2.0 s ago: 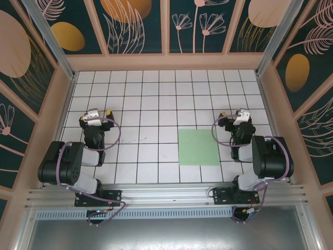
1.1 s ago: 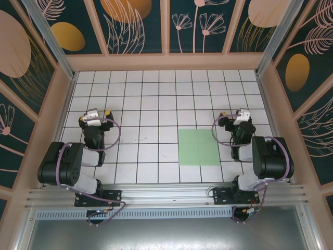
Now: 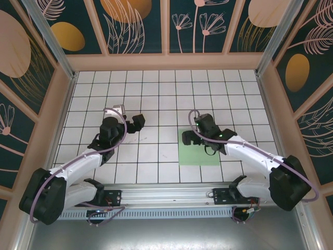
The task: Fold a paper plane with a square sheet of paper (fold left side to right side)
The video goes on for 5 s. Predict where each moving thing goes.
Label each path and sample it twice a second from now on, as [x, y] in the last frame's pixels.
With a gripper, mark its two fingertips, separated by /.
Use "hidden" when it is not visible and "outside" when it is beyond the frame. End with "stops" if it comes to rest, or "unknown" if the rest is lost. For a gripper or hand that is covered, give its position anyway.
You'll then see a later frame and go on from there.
green square paper: [198, 147] [198, 147] [196, 144] [179, 126] [174, 120] stops
robot's left gripper: [126, 116]/[142, 115] [121, 113]/[137, 111] [120, 112]/[136, 110] [119, 111]/[135, 109] [131, 114]/[145, 109] [156, 124]/[163, 121] [160, 130]/[165, 127] stops
robot's right gripper: [186, 137]/[204, 135] [190, 147]/[205, 145] [188, 147]/[202, 145] [172, 129]/[186, 127] [167, 118]/[181, 117] [175, 107]/[189, 107] [174, 111]/[190, 110] [171, 114]/[186, 113] [171, 118]/[185, 117] [178, 110]/[193, 109] [175, 109]/[191, 106]

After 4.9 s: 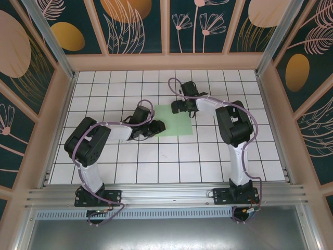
green square paper: [173, 120] [173, 120] [172, 120] [177, 113] [178, 104] [176, 102] [179, 98] [178, 114] [174, 125] stops
robot's left gripper: [160, 131]/[164, 128] [160, 130]/[164, 128] [159, 130]/[163, 128] [148, 116]/[155, 113] [143, 96]/[151, 98] [155, 86]/[158, 94] [161, 89]/[161, 89] [164, 109]/[164, 109] [161, 116]/[161, 116] [159, 118]/[162, 117] [165, 113]/[169, 110]
robot's right gripper: [175, 109]/[191, 106] [173, 110]/[188, 107] [171, 115]/[181, 113] [175, 111]/[179, 111] [180, 94]/[182, 93] [177, 99]/[178, 96] [185, 88]/[192, 84] [195, 93]/[207, 92] [189, 113]/[191, 113] [186, 122]/[189, 123] [186, 122]/[189, 123]

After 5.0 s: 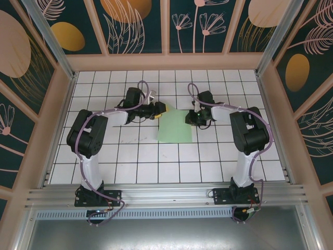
green square paper: [175, 124] [180, 124] stops
robot's left gripper: [164, 113]/[168, 110] [173, 115]/[176, 112] [175, 113]/[177, 111] [175, 113]/[177, 110] [174, 113]/[176, 111] [167, 117]/[173, 114] [170, 121]/[176, 119] [171, 121]/[177, 120] stops
robot's right gripper: [186, 122]/[189, 123] [184, 121]/[187, 122] [184, 111]/[189, 113] [177, 116]/[181, 118] [179, 118]/[180, 118] [186, 120]/[187, 121] [187, 121]/[188, 121] [192, 118]/[199, 121] [200, 113]/[210, 119] stops

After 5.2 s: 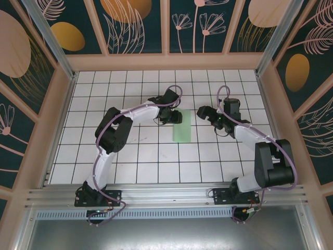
robot's right gripper: [199, 112]/[209, 119] [198, 112]/[209, 119] [198, 112]/[209, 119] [198, 112]/[208, 119] [197, 112]/[208, 119] [197, 113]/[208, 119] [197, 112]/[208, 119] [197, 112]/[208, 119] [196, 116]/[205, 122] [192, 120]/[195, 121] [188, 124]/[189, 124]

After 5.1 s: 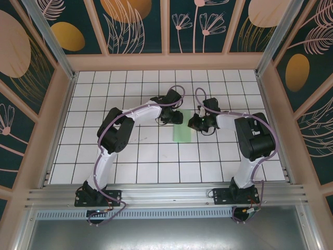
robot's left gripper: [172, 121]/[179, 122] [171, 121]/[180, 122] [170, 111]/[178, 111] [180, 121]/[184, 121] [177, 126]/[181, 125] [171, 126]/[174, 126] [174, 118]/[176, 118] [179, 125]/[181, 124] stops
robot's right gripper: [189, 126]/[190, 126] [189, 126]/[190, 127] [189, 126]/[190, 126] [189, 126]/[190, 127] [189, 126]/[190, 126] [189, 126]/[190, 126] [189, 126]/[190, 126] [189, 126]/[190, 126] [189, 125]/[190, 126] [185, 112]/[186, 112] [184, 118]/[185, 118]

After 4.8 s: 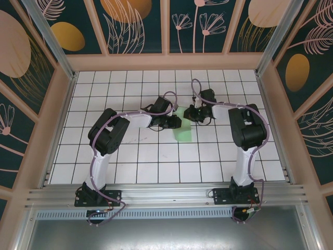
robot's left gripper: [178, 126]/[180, 125] [178, 124]/[182, 124] [180, 126]/[183, 126] [178, 129]/[181, 130] [178, 132]/[180, 133] [177, 139]/[180, 140] [177, 146]/[179, 146] [177, 124]/[179, 124] [179, 125]/[180, 125] stops

